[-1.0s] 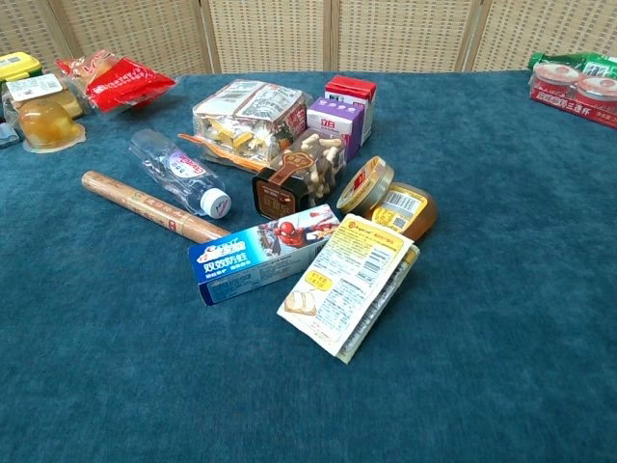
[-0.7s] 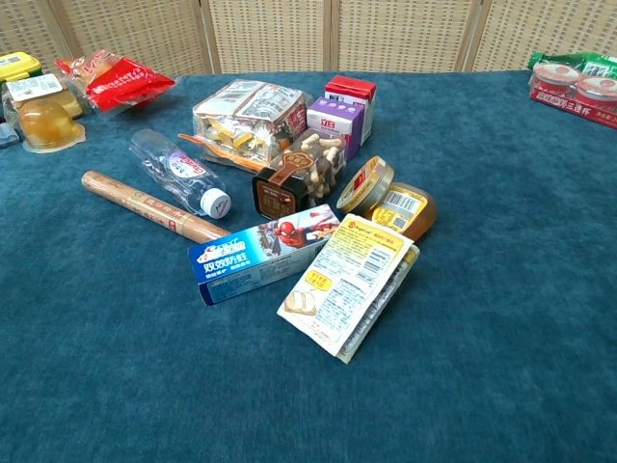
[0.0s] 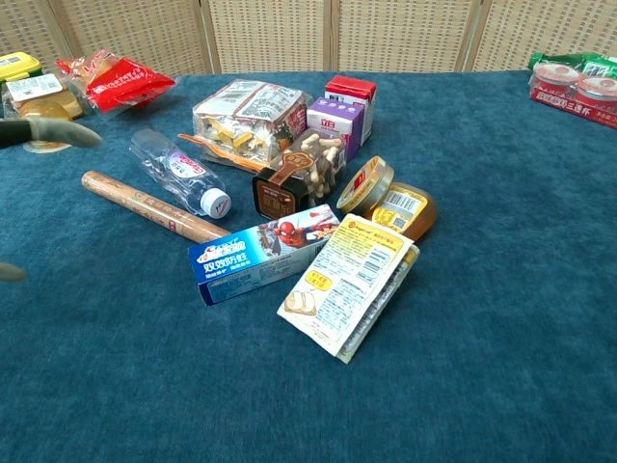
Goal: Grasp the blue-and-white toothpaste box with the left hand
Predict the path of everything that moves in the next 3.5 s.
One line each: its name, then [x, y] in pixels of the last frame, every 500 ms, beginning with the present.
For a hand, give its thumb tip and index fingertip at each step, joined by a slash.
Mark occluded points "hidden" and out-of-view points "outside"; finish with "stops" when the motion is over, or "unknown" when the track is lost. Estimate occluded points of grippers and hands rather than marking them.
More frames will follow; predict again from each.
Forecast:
blue-and-white toothpaste box: [266, 254] [266, 254] [266, 254] [266, 254] [267, 254] [271, 252] [261, 236] [243, 157]
yellow-and-white food packet: [348, 287] [348, 287] [348, 287] [348, 287] [349, 287] [354, 289] [364, 291] [366, 291]
snack jar with dark lid: [300, 175] [300, 175] [300, 175] [300, 175] [302, 174] [312, 170] stops
five-fingered robot hand: [23, 275]/[100, 142] [139, 301]/[221, 184] [172, 313]/[240, 204] [211, 303]/[270, 203] [232, 302]/[286, 216] [252, 295]/[297, 215] [252, 269]/[284, 198] [237, 191]/[265, 113]

